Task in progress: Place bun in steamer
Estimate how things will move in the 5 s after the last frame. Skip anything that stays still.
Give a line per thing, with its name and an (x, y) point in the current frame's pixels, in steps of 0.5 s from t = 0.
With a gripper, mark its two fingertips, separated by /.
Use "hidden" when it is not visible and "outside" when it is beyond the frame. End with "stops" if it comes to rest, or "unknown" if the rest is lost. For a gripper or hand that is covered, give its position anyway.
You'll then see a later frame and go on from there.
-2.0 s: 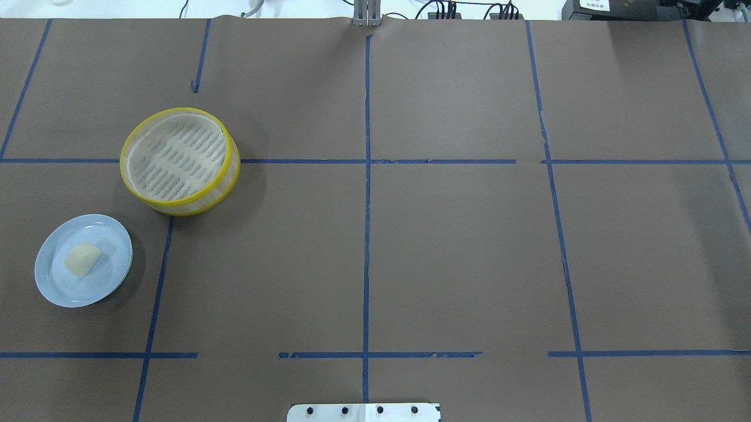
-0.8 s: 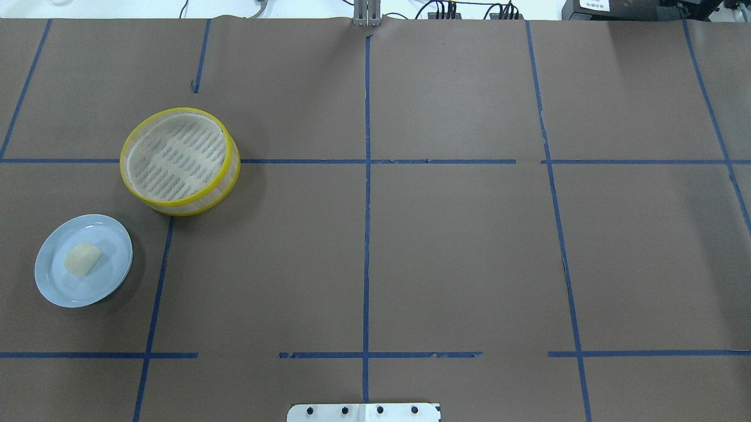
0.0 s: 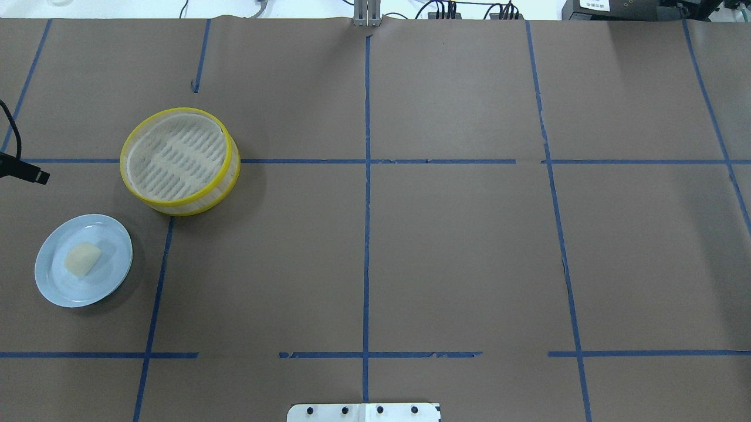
white bun: (82, 259) (82, 259) (82, 259) (82, 259) (82, 259) (82, 259) (82, 259) (87, 252) (93, 245) (101, 231) (130, 189)
robot's left gripper: (2, 167)/(43, 181) (51, 210)/(91, 224) (75, 237)/(111, 253) (67, 246)/(104, 262) (66, 250)/(101, 265) (70, 254)/(99, 267) (74, 257)/(96, 267) (78, 257)/(96, 265) (83, 256)/(98, 262) (97, 228)/(113, 231) (130, 184)/(145, 185)

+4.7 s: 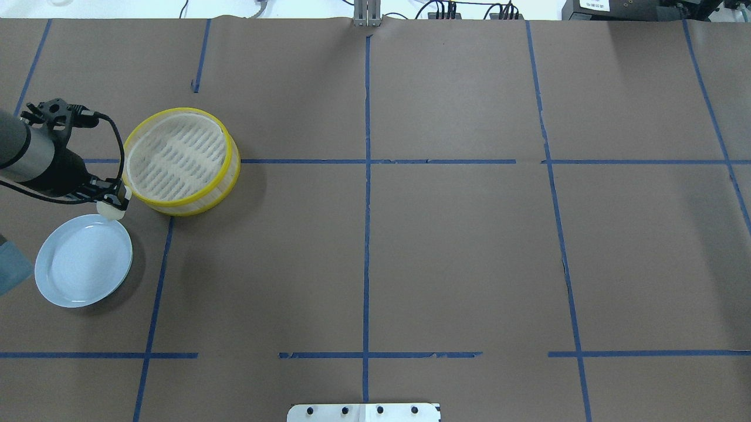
white bun: (113, 204) (147, 174) (166, 164) (172, 165) (176, 167) stops
robot's left gripper: (109, 204)/(125, 206) (145, 174)/(160, 174) (162, 165)/(177, 164) (169, 166)/(184, 164) (171, 168)/(187, 167) (173, 173)/(191, 171) (164, 168)/(194, 167) (137, 140)/(180, 139) (29, 116)/(75, 120) outside outside

